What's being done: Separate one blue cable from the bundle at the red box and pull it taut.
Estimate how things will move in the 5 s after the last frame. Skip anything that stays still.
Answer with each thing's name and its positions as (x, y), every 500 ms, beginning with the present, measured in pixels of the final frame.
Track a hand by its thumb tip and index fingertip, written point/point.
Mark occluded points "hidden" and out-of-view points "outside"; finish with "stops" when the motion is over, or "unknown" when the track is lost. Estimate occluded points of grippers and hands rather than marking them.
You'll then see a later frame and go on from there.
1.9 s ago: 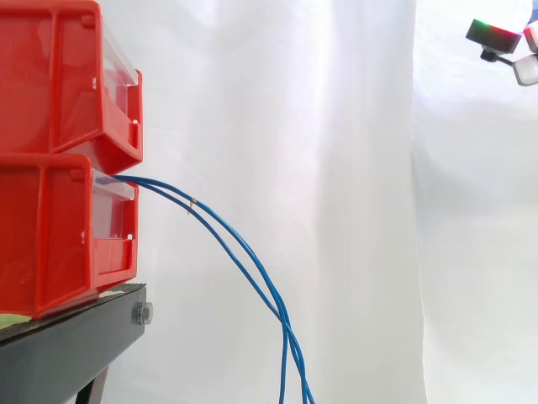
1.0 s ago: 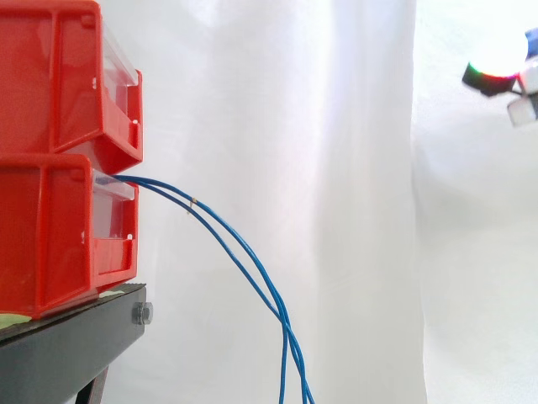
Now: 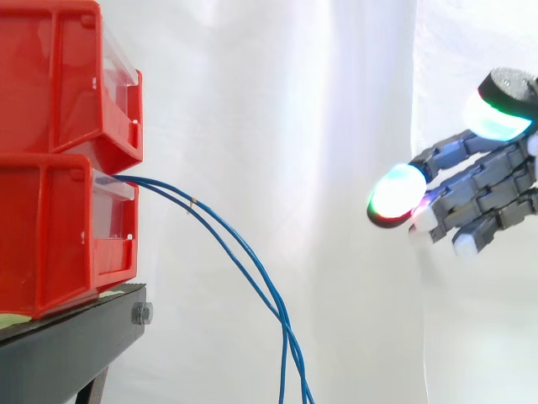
blue cable with small tie: (250, 259) (250, 259) (250, 259) (250, 259) (250, 259) (250, 259) (271, 248) (305, 229) (333, 215) (332, 219) (332, 222)
blue cable: (253, 257) (253, 257) (253, 257) (253, 257) (253, 257) (253, 257) (272, 244) (304, 222) (329, 205) (327, 209) (326, 213)
blue cable: (239, 264) (239, 264) (239, 264) (239, 264) (239, 264) (239, 264) (258, 247) (289, 219) (314, 198) (312, 201) (309, 204)
five-fingered robot hand: (485, 119)/(391, 199) (414, 149)/(317, 231) (355, 181)/(255, 267) (326, 207)/(222, 294) (309, 229)/(203, 310) (301, 219)/(189, 298) (300, 191)/(195, 262) (299, 167)/(209, 223) (299, 150)/(224, 193) (303, 161)/(241, 201) (307, 172)/(257, 209)

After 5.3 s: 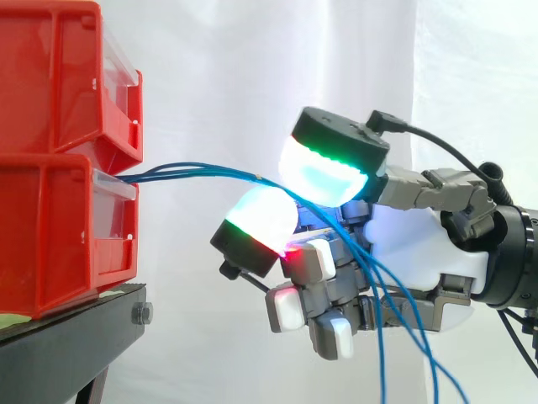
blue cable with small tie: (331, 224) (338, 217) (339, 216) (337, 216) (330, 227) (312, 238) (301, 246) (304, 247) (313, 244) (317, 241) (305, 235)
blue cable: (324, 215) (334, 209) (339, 205) (342, 200) (338, 213) (319, 226) (304, 237) (288, 246) (267, 253) (249, 259) (246, 260)
blue cable: (308, 205) (320, 201) (326, 197) (330, 193) (325, 206) (306, 226) (244, 257) (210, 276) (213, 281) stops
five-fingered robot hand: (309, 178)/(266, 214) (312, 145)/(281, 210) (316, 136)/(290, 207) (320, 133)/(298, 206) (320, 165)/(302, 223) (330, 196)/(294, 248) (316, 208)/(274, 266) (313, 207)/(273, 270) (331, 198)/(289, 268) (344, 186)/(299, 265) (342, 165)/(285, 261)

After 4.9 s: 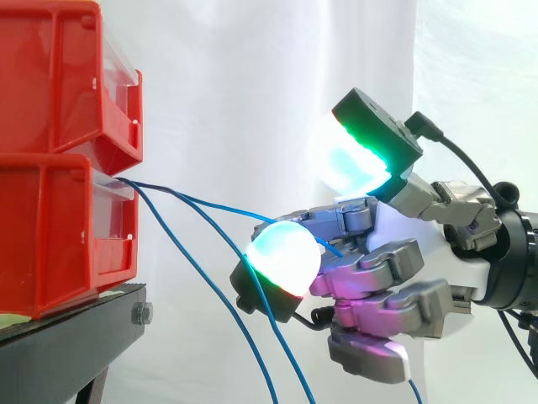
blue cable with small tie: (306, 235) (301, 237) (302, 243) (296, 249) (294, 249) (300, 244) (301, 243) (302, 243) (303, 243) (303, 241) (303, 238)
five-fingered robot hand: (342, 163)/(286, 260) (340, 170)/(282, 264) (329, 181)/(283, 271) (319, 204)/(279, 295) (309, 216)/(274, 301) (299, 212)/(269, 285) (294, 212)/(267, 273) (291, 213)/(265, 262) (287, 214)/(263, 251) (286, 207)/(264, 247) (286, 199)/(267, 246)

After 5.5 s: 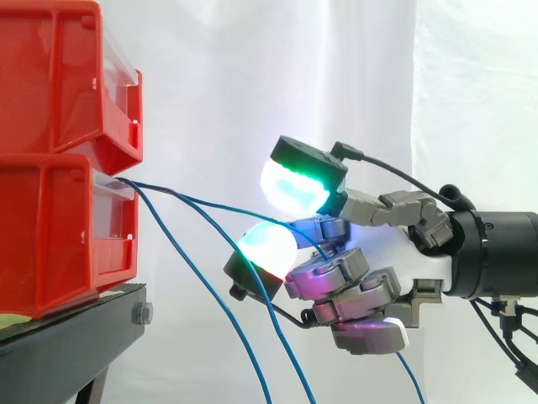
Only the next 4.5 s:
blue cable with small tie: (303, 235) (301, 236) (300, 234) (322, 223) (334, 225) (347, 224) (349, 214) (338, 202) stops
blue cable: (246, 261) (246, 261) (245, 261) (245, 262) (244, 264) (244, 265) (219, 269) (177, 274) stops
blue cable: (208, 285) (208, 285) (208, 285) (209, 285) (210, 285) (209, 286) (184, 288) (145, 291) stops
five-fingered robot hand: (285, 190)/(270, 245) (287, 208)/(273, 247) (289, 209)/(274, 243) (319, 201)/(302, 234) (342, 208)/(328, 242) (366, 211)/(356, 245) (419, 213)/(408, 246) (484, 218)/(471, 251) stops

